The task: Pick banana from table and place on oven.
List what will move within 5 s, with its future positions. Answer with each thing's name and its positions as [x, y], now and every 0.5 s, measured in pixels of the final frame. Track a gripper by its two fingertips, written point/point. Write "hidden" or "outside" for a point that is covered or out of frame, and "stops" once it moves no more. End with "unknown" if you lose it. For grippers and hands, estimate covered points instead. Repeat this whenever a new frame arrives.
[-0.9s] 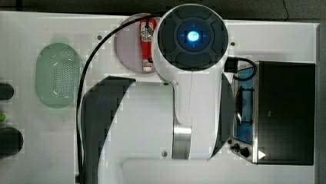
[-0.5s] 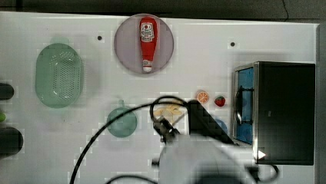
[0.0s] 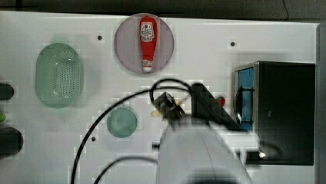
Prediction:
peeled yellow toy banana: [170, 112] [170, 112] [170, 112] [170, 112] [170, 112] [172, 114] [174, 108] [191, 101] [235, 110] [281, 132] [292, 124]
white robot arm gripper: [187, 131]/[187, 168] [178, 88]/[178, 114] [172, 94]/[172, 116] [174, 100]/[174, 119] [171, 104]/[171, 118] [173, 107]/[173, 116] [178, 101]/[178, 111] [195, 92]/[195, 105] [238, 101]/[238, 114] [285, 123]/[284, 135] [297, 116]/[295, 127]

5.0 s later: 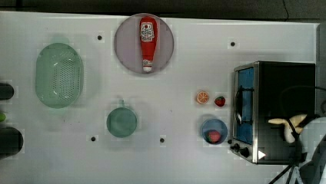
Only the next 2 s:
white robot arm gripper: [297, 117]/[295, 128] [297, 109]/[296, 126] [277, 98]/[275, 133] [190, 116]/[190, 164] [166, 119]/[166, 167]

